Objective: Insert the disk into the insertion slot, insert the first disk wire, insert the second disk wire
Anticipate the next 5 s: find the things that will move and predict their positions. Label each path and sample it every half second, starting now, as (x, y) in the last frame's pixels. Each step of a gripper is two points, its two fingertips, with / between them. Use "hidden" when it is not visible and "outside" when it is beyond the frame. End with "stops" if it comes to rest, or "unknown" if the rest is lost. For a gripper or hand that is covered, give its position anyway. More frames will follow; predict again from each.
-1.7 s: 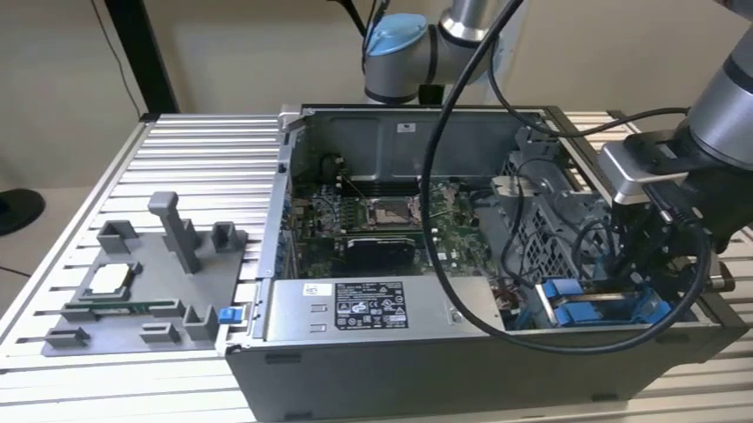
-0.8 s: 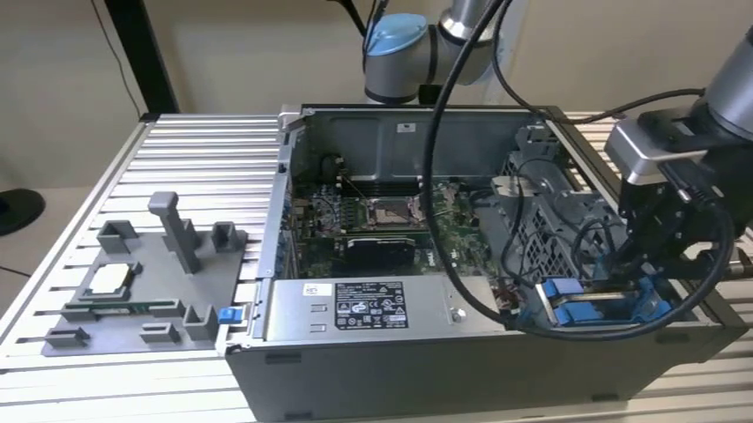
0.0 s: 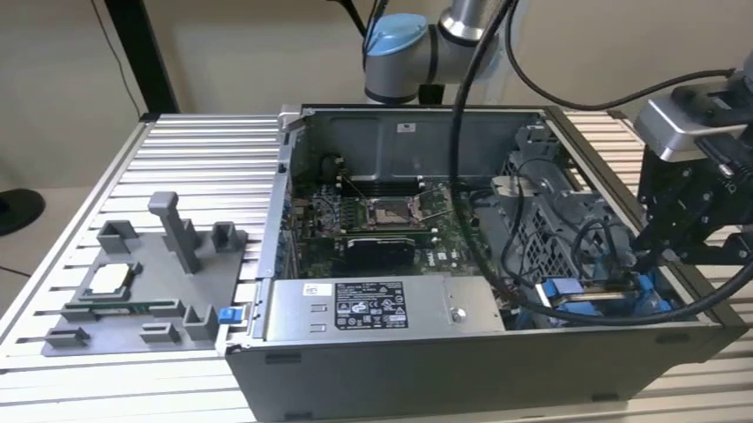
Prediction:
gripper: (628, 211)/(680, 284) (641, 210)/(694, 283) (641, 212)/(693, 284) (637, 214)/(688, 286) (633, 213)/(682, 285) (645, 250)/(645, 250) (643, 246)/(643, 246) (639, 236)/(639, 236) (627, 225)/(627, 225) (610, 224)/(610, 224) (604, 229)/(604, 229)

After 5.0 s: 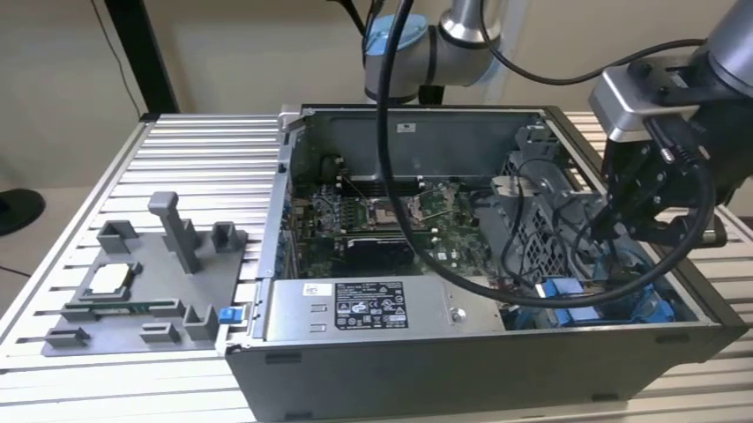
gripper: (604, 229)/(604, 229) (602, 233)/(602, 233) (606, 235)/(606, 235) (607, 236)/(607, 236) (607, 236)/(607, 236) (608, 236)/(608, 236) (607, 242)/(607, 242) (605, 247)/(605, 247) (606, 252)/(606, 252) (609, 260)/(609, 260) (611, 265)/(611, 265)

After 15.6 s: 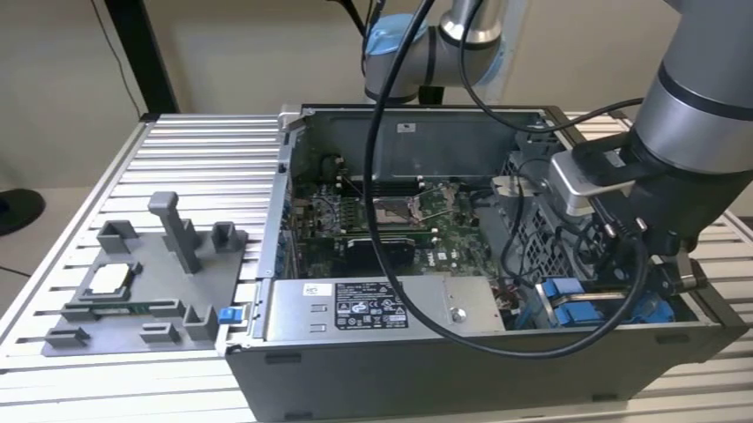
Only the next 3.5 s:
gripper: (610, 271)/(610, 271) (609, 271)/(609, 271) (608, 271)/(608, 271) (606, 275)/(606, 275) (589, 237)/(632, 309) (596, 225)/(641, 297) (605, 209)/(655, 283) (616, 192)/(670, 266)

